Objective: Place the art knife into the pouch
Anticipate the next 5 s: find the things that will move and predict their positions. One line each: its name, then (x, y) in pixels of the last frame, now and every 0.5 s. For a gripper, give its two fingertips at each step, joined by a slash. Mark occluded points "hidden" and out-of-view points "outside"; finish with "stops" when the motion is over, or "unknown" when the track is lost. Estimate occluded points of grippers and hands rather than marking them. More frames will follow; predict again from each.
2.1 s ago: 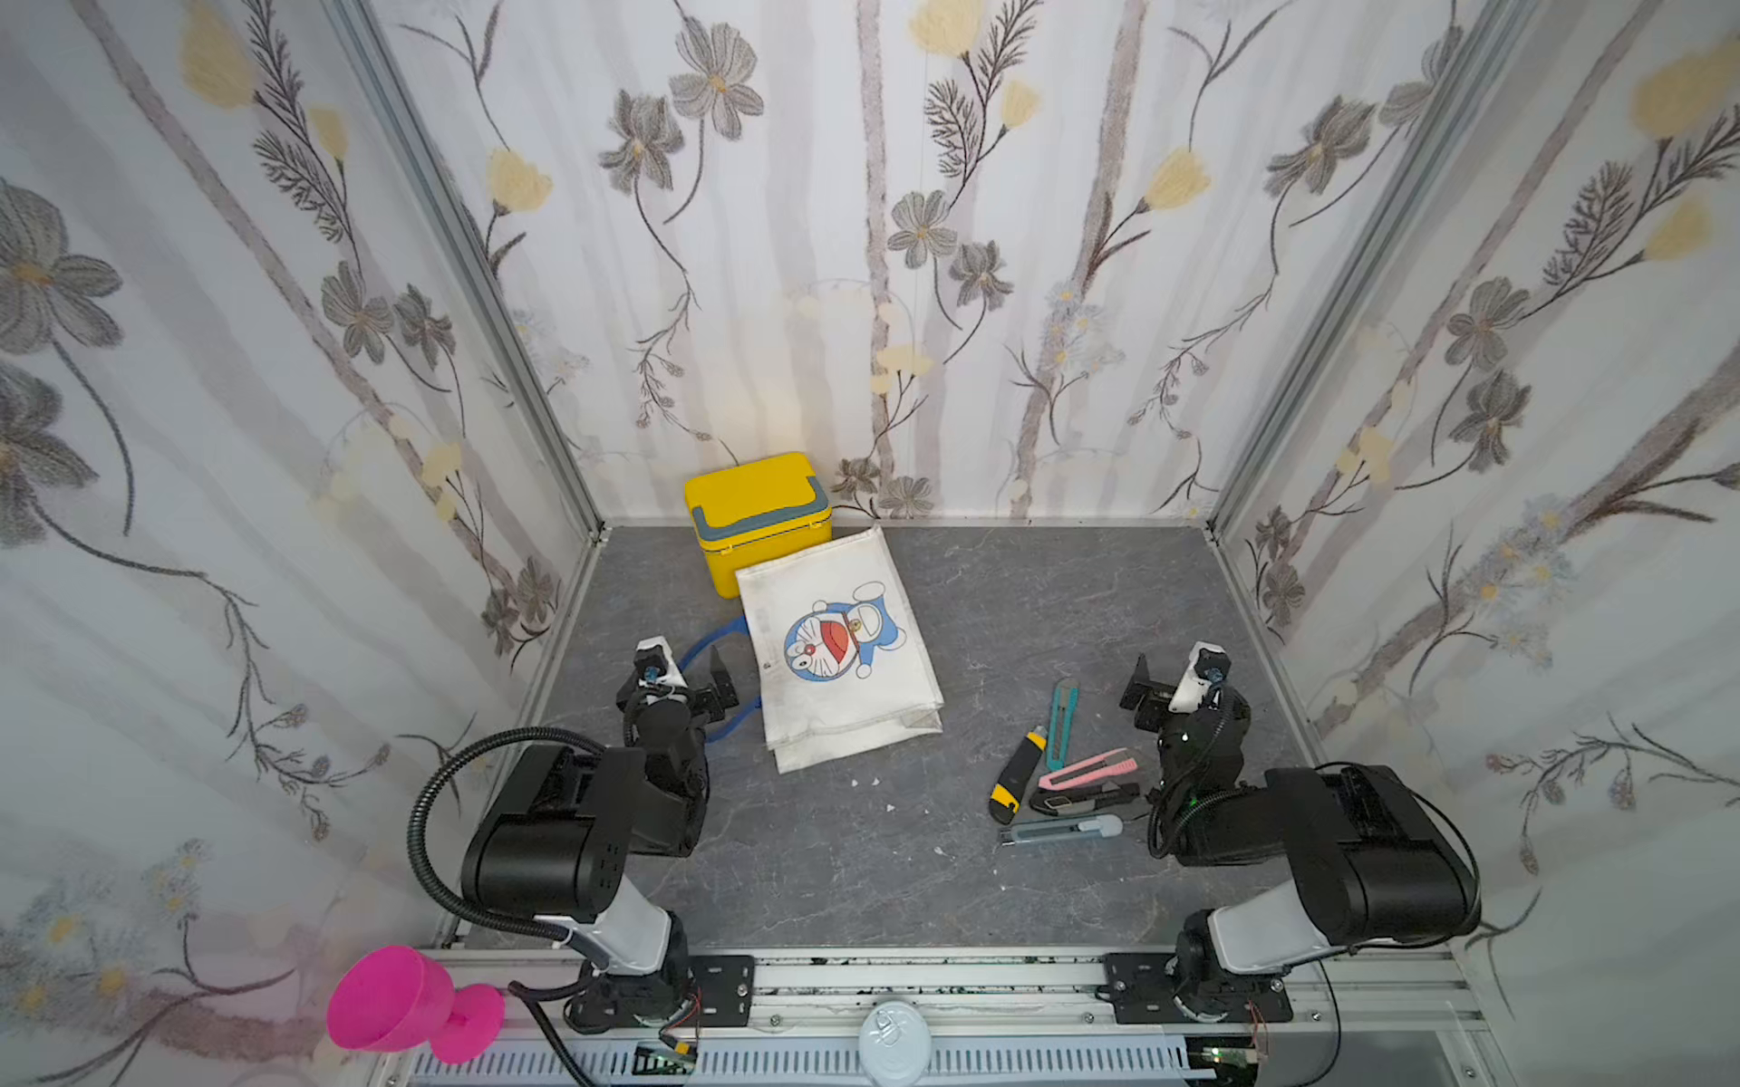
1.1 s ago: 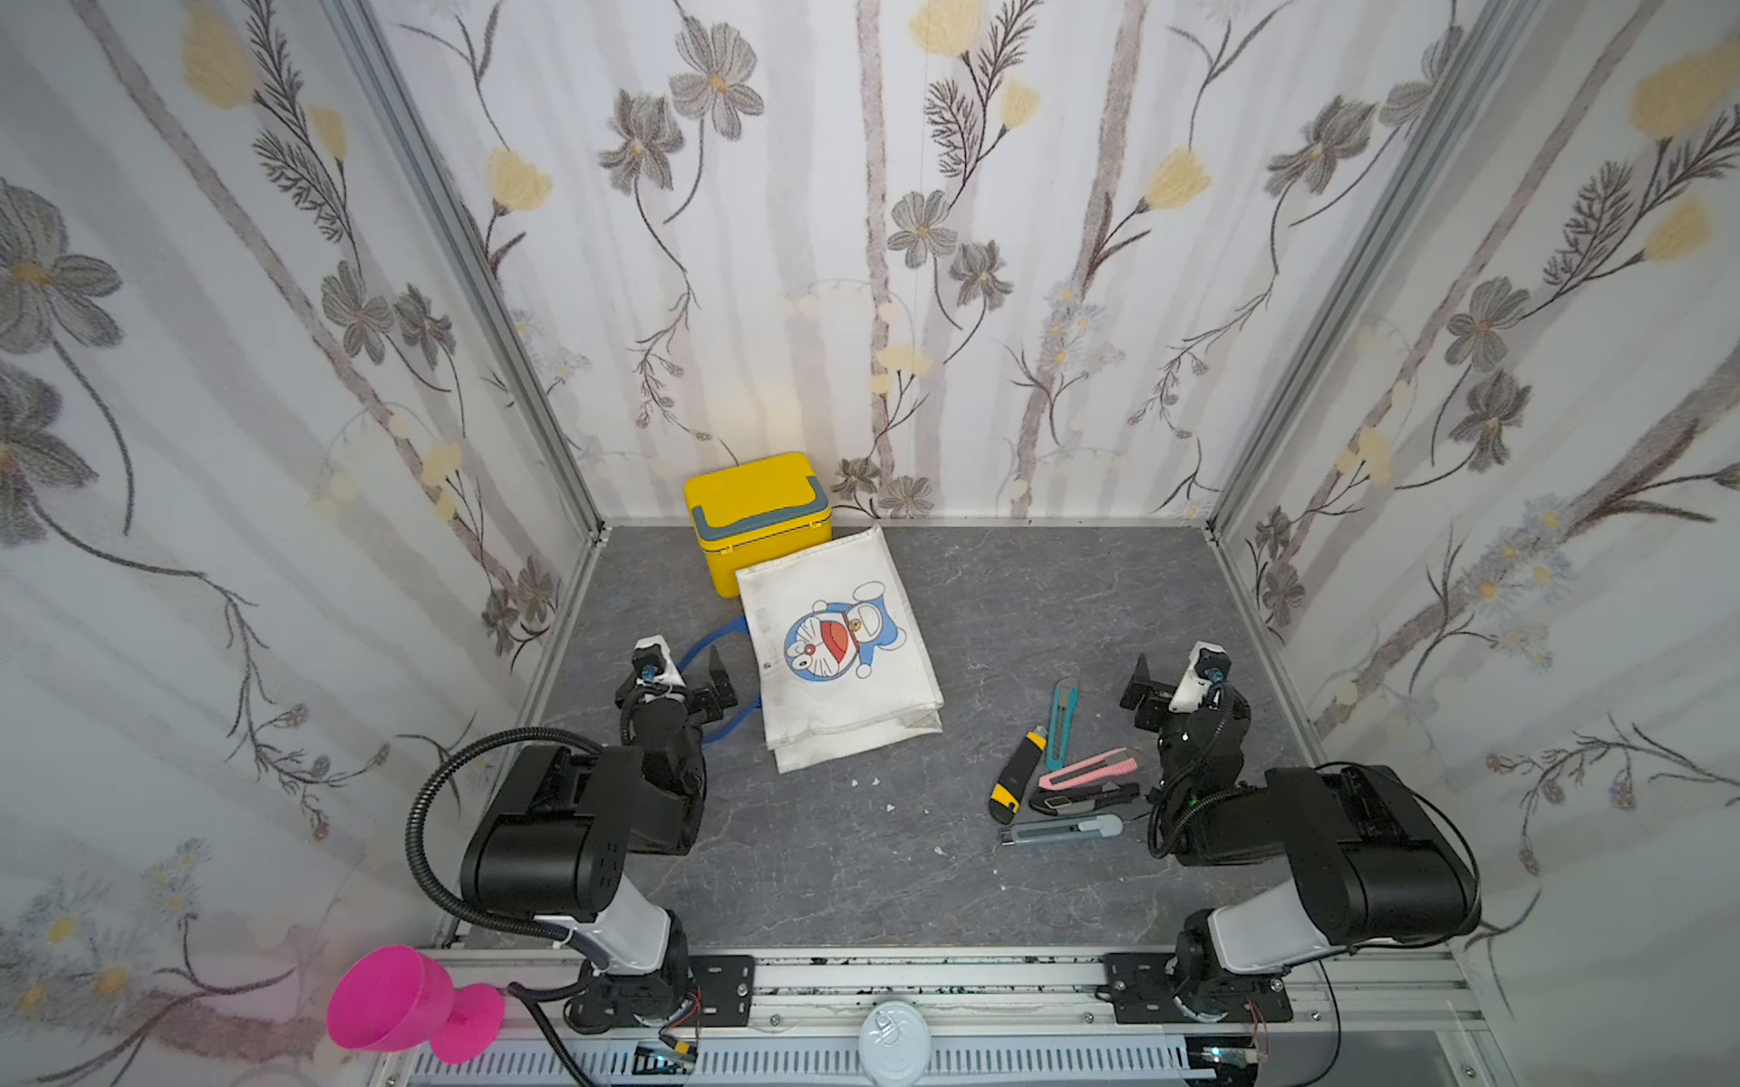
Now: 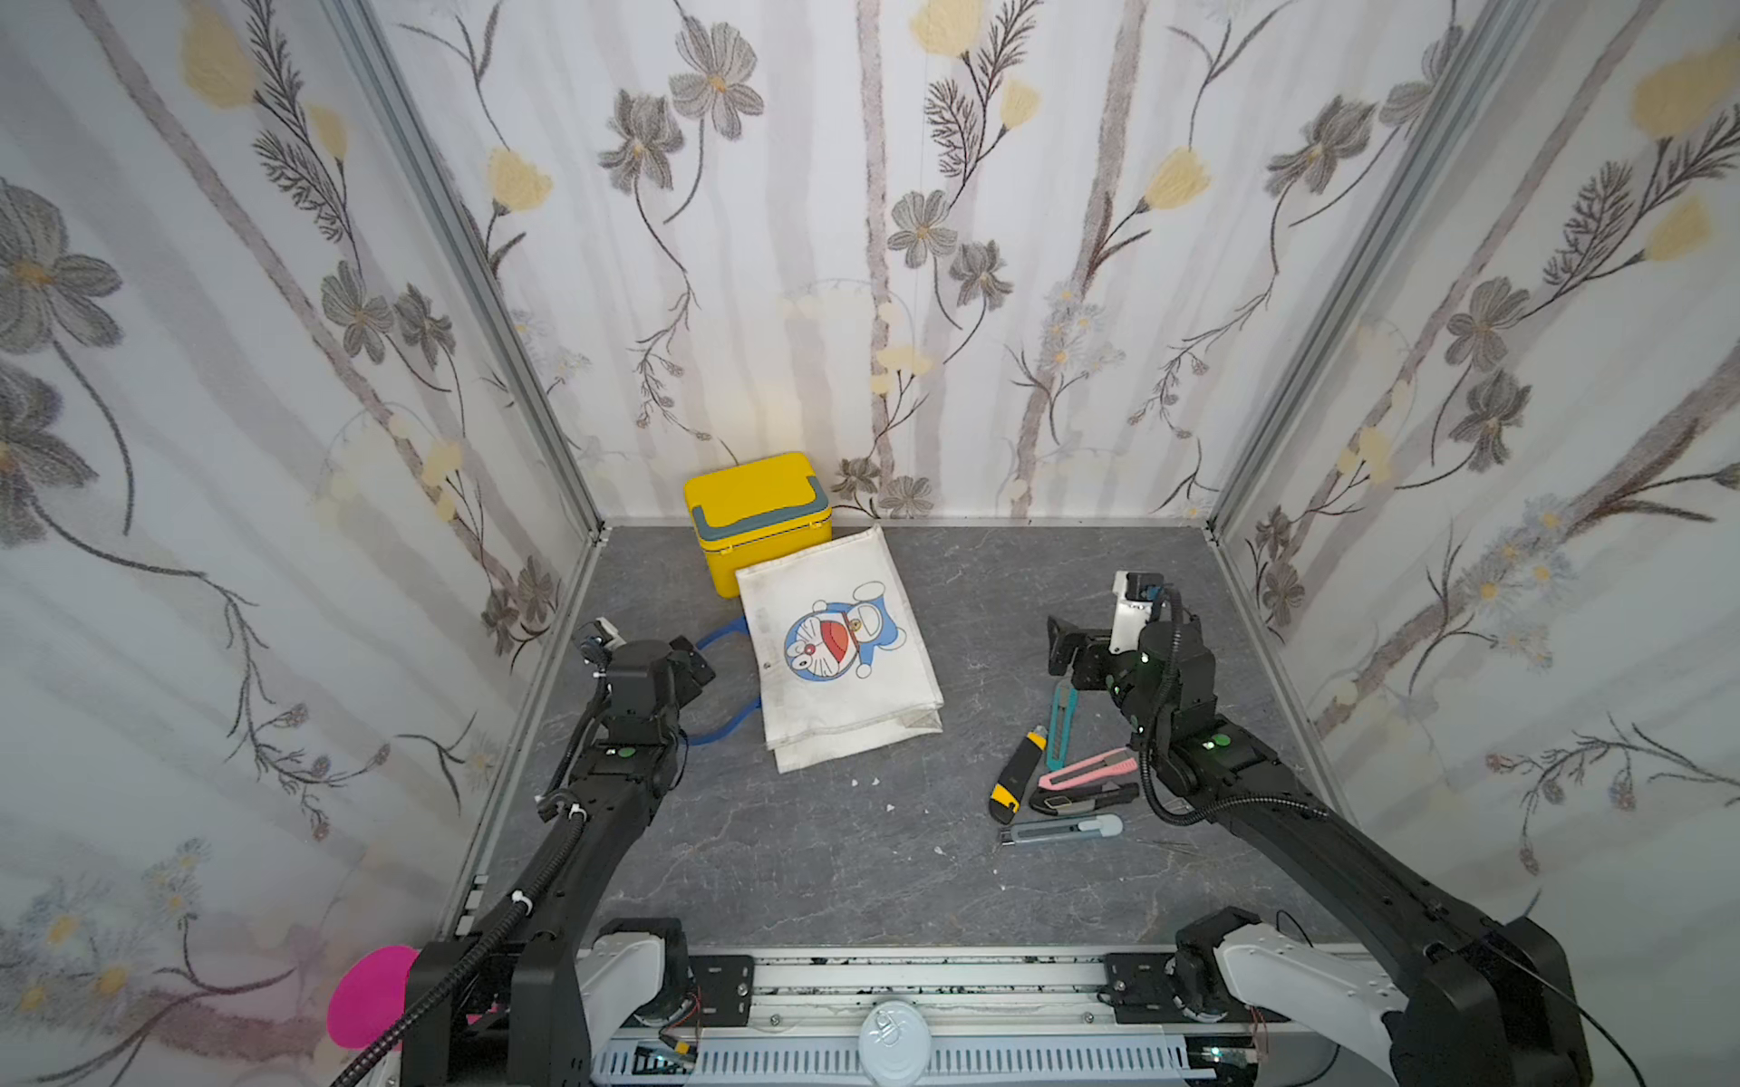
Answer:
white cartoon pouch with blue handles: (835, 649) (835, 649) (835, 649) (835, 649) (835, 649) (835, 649) (835, 649) (839, 649) (854, 644) (870, 639) (880, 642)
left gripper: (712, 669)/(682, 639) (682, 683)/(662, 664) (682, 697)/(666, 678) (684, 705)/(668, 682) (694, 708)/(678, 684) (705, 722)/(688, 700) (702, 730)/(686, 710) (701, 729)/(687, 712) (726, 663)/(714, 647) (756, 594)/(745, 578) (778, 579)/(767, 566)
right gripper: (1052, 669)/(1052, 617) (1013, 704)/(1002, 655) (1018, 716)/(1009, 667) (1022, 724)/(1011, 675) (1022, 728)/(1011, 679) (1020, 728)/(1009, 679) (1019, 728)/(1009, 679) (998, 741)/(987, 692) (935, 766)/(912, 715) (871, 784)/(836, 730) (838, 763)/(808, 708)

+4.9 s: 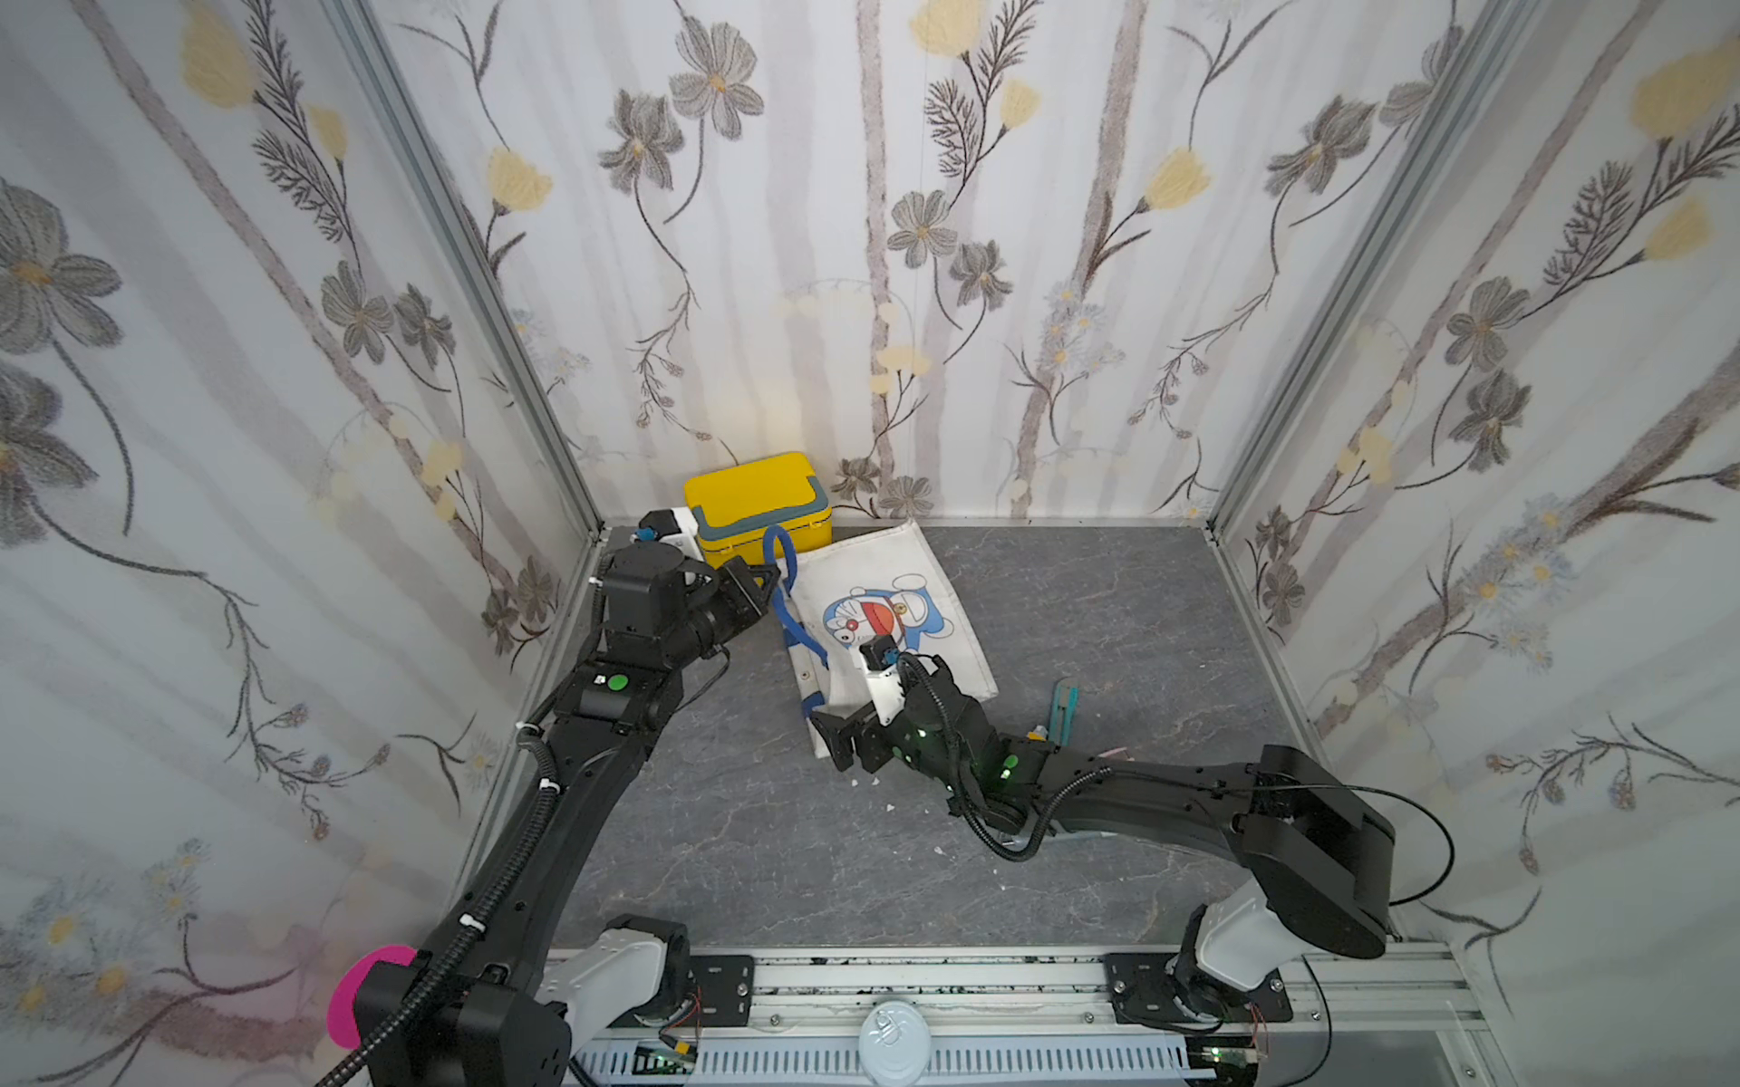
white cartoon pouch with blue handles: (881, 639) (878, 658) (881, 664) (884, 671) (887, 676) (892, 671) (905, 666) (917, 664) (928, 659) stops
left gripper: (778, 579)/(767, 565) (778, 582)/(769, 568) (792, 561)/(783, 547) (807, 541)/(797, 525) (815, 535)/(803, 516) (798, 586)/(783, 555) (789, 661)/(781, 628) (804, 669)/(796, 640) (836, 646)/(825, 621) (859, 645)/(846, 622) (865, 643)/(856, 627)
right gripper: (840, 769)/(808, 715) (829, 736)/(808, 682) (847, 723)/(829, 681) (864, 709)/(850, 680) (887, 693)/(876, 674) (929, 668)/(922, 647) (960, 664)/(955, 642) (980, 668)/(975, 646) (991, 669)/(985, 647) stops

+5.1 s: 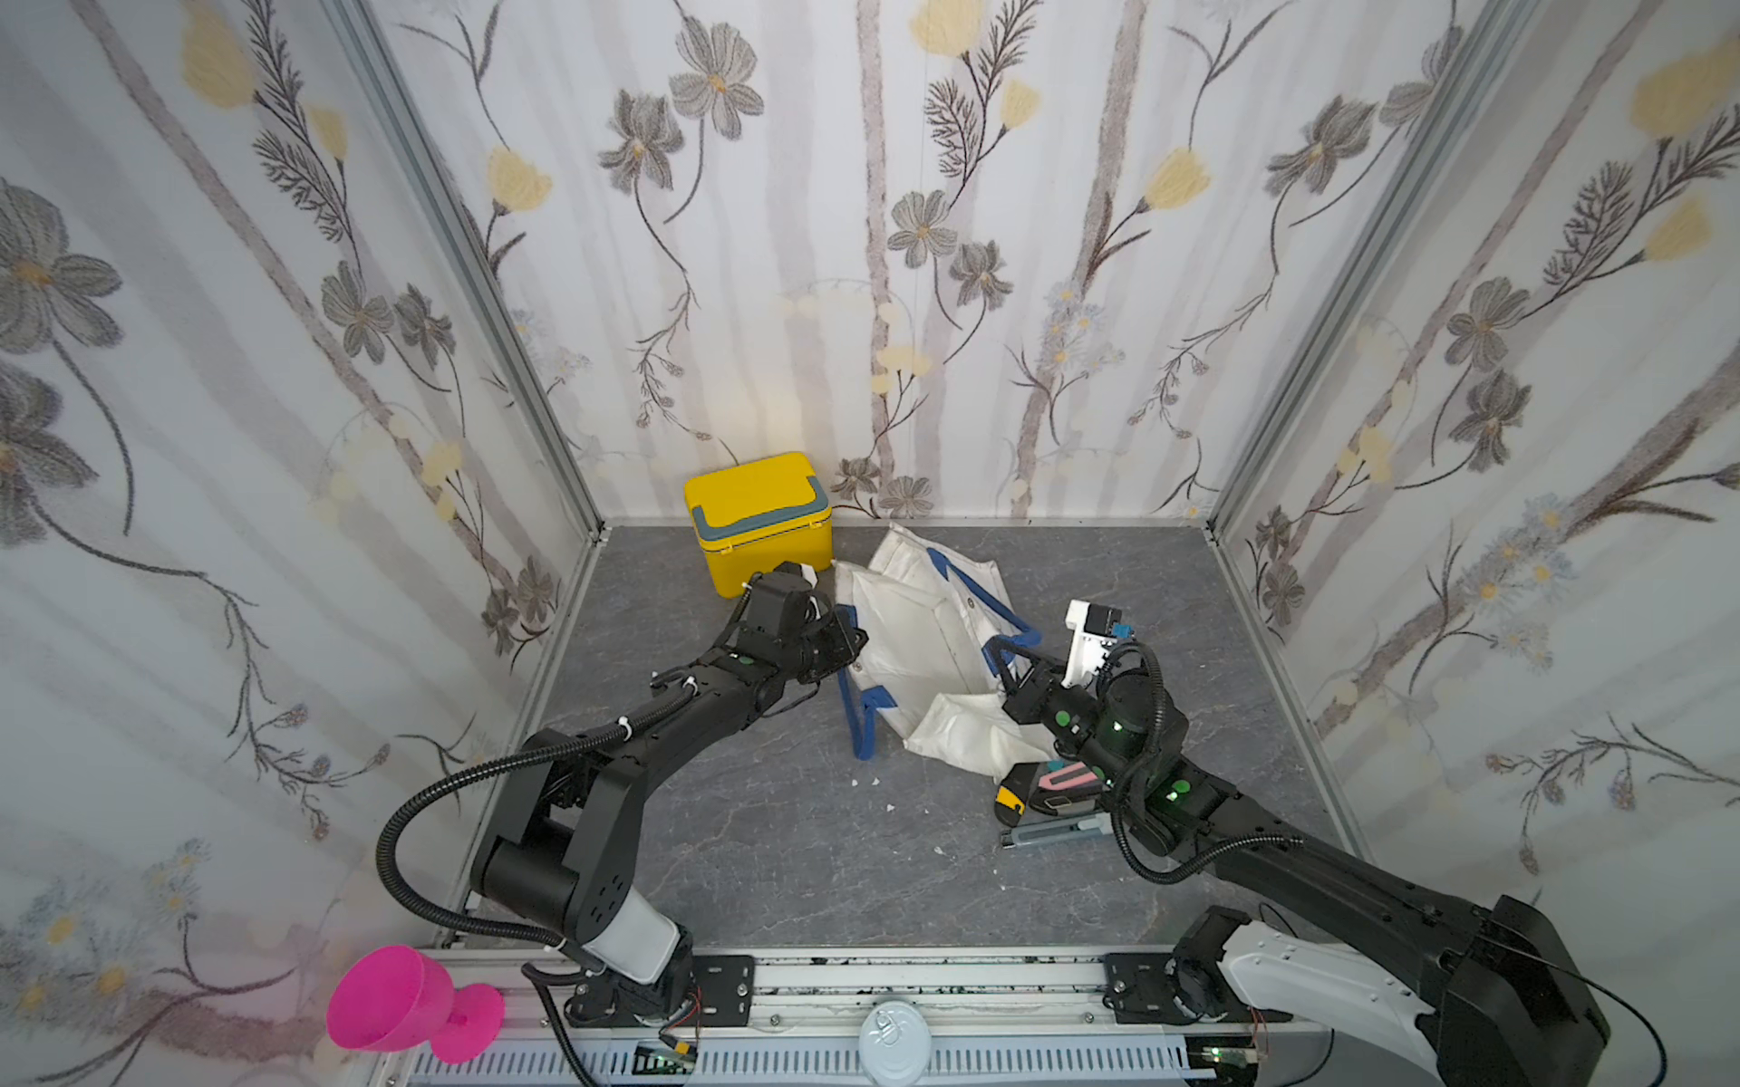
white cartoon pouch with blue handles: (932, 655) (923, 641) (916, 639) (908, 639) (887, 640) (891, 644) (895, 647) stops
left gripper: (865, 641)/(856, 628) (860, 610)/(854, 594) (850, 603)/(845, 587) (837, 603)/(835, 587) (821, 603)/(818, 586) (823, 607)/(820, 591) stops
right gripper: (1000, 669)/(995, 647) (994, 671)/(988, 638) (1012, 675)/(1012, 633) (1036, 679)/(1044, 630) (1041, 707)/(1065, 674) (1042, 696)/(1077, 691) (1040, 695)/(1077, 698) stops

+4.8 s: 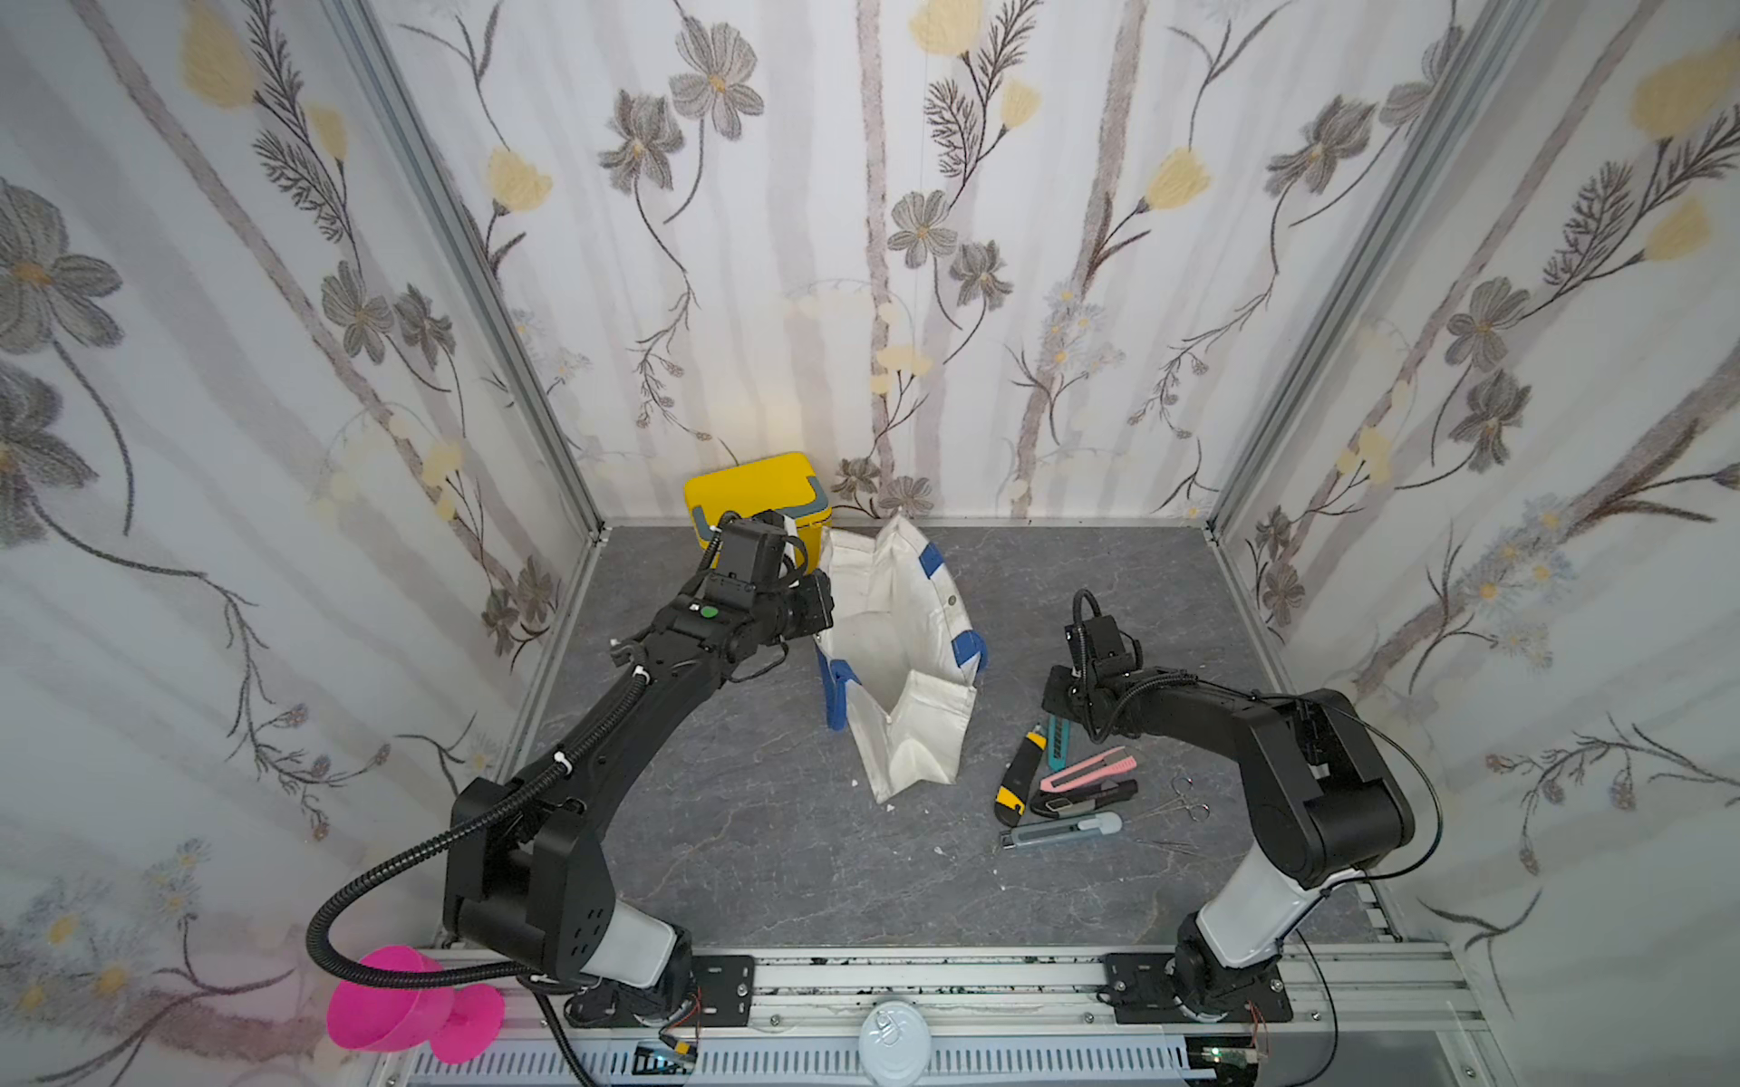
teal art knife: (1060, 726) (1066, 723) (1060, 726) (1060, 726) (1060, 726) (1060, 725) (1058, 724) (1052, 705) (1033, 637) (975, 603) (915, 619)
right gripper: (1044, 709)/(1077, 712) (1047, 698)/(1074, 698) (1044, 704)/(1074, 707) (1046, 708)/(1076, 711) (1047, 709)/(1075, 712) (1047, 709)/(1074, 712) (1047, 705)/(1070, 708) (1042, 686)/(1063, 688) (1024, 620)/(1044, 620) (964, 587)/(985, 587) (902, 610)/(925, 610)

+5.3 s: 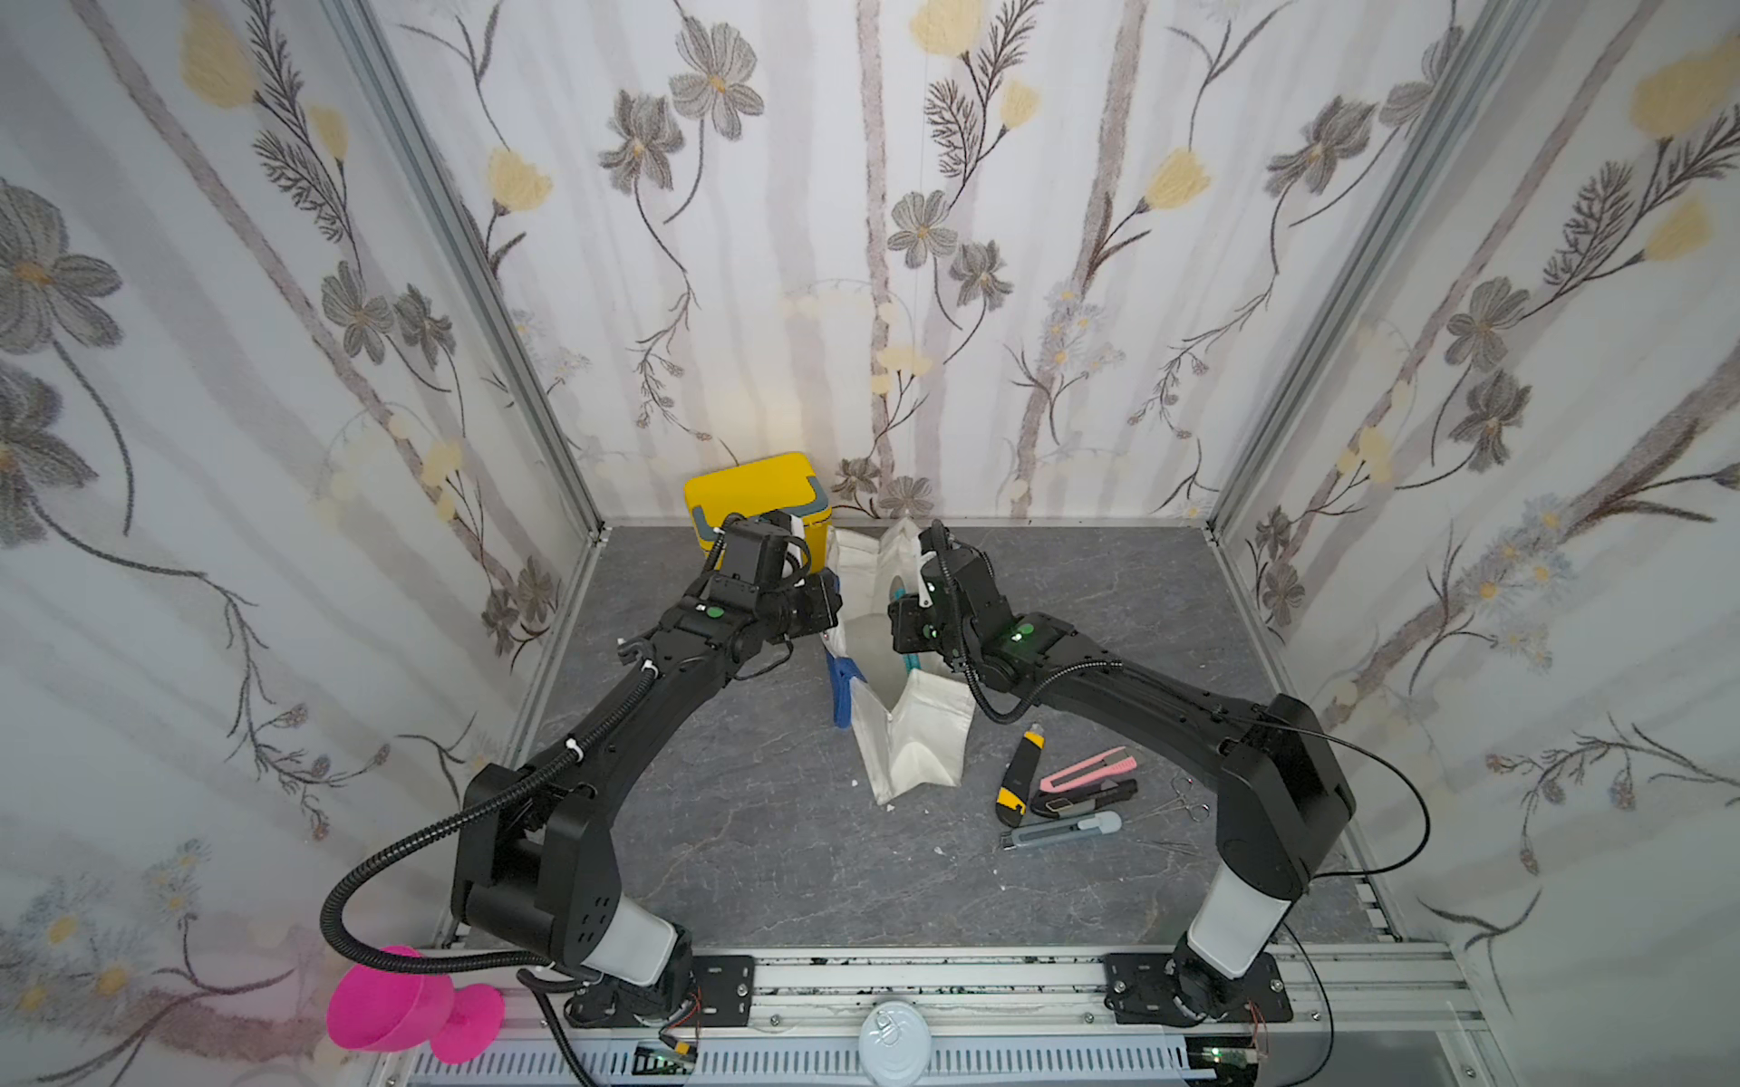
teal art knife: (908, 633) (908, 664) (907, 683) stops
right gripper: (895, 633)/(919, 633) (930, 616)/(943, 584) (979, 645)/(986, 594) (1027, 734)/(1042, 690) (1001, 780)/(1033, 755) (992, 778)/(1031, 769) (990, 775)/(1026, 774) (985, 770)/(1018, 770) stops

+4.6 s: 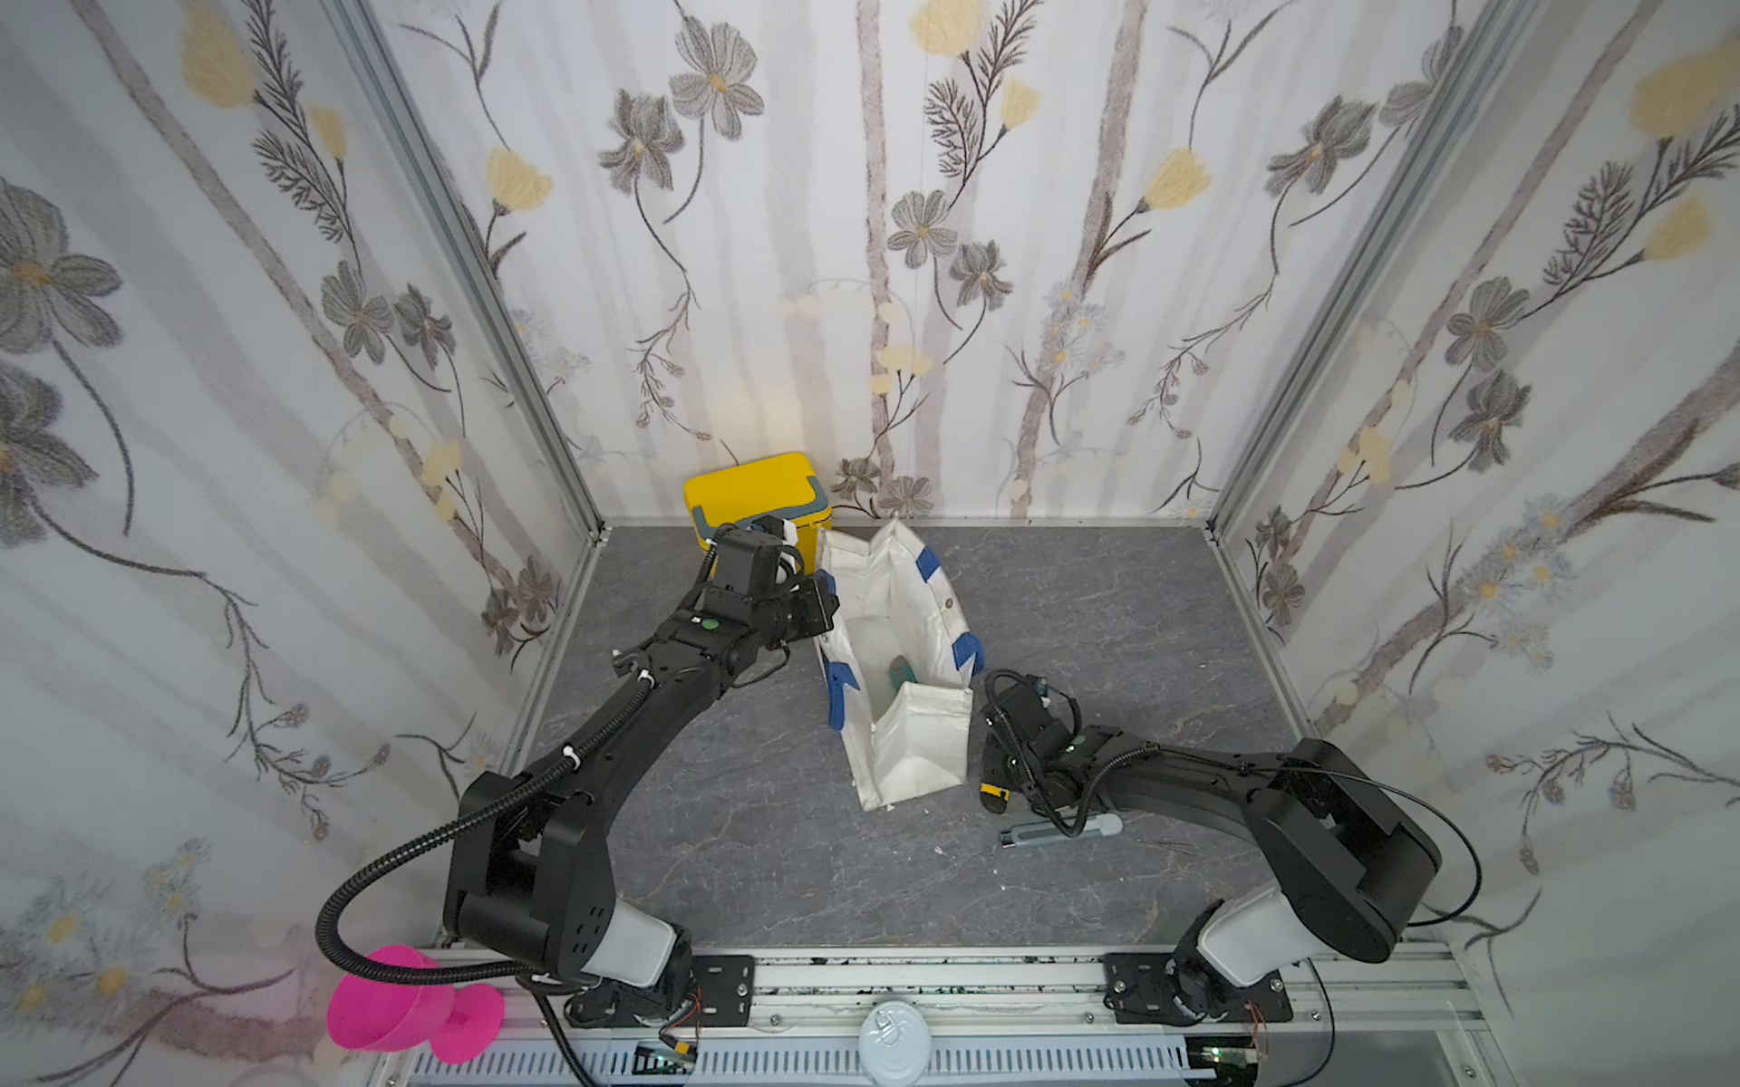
black and yellow art knife: (998, 764) (998, 761) (998, 761) (995, 758) (990, 758) (990, 760) (993, 761) (997, 753) (1006, 718) (1006, 647) (958, 593)
right gripper: (984, 764)/(1014, 764) (987, 758)/(1017, 758) (992, 753)/(1022, 758) (987, 788)/(1017, 785) (971, 791)/(1006, 791) (971, 800)/(1002, 800) (974, 806)/(1000, 806) (978, 799)/(1003, 799) (987, 770)/(1011, 770) (987, 706)/(1012, 706) (944, 648)/(968, 648)

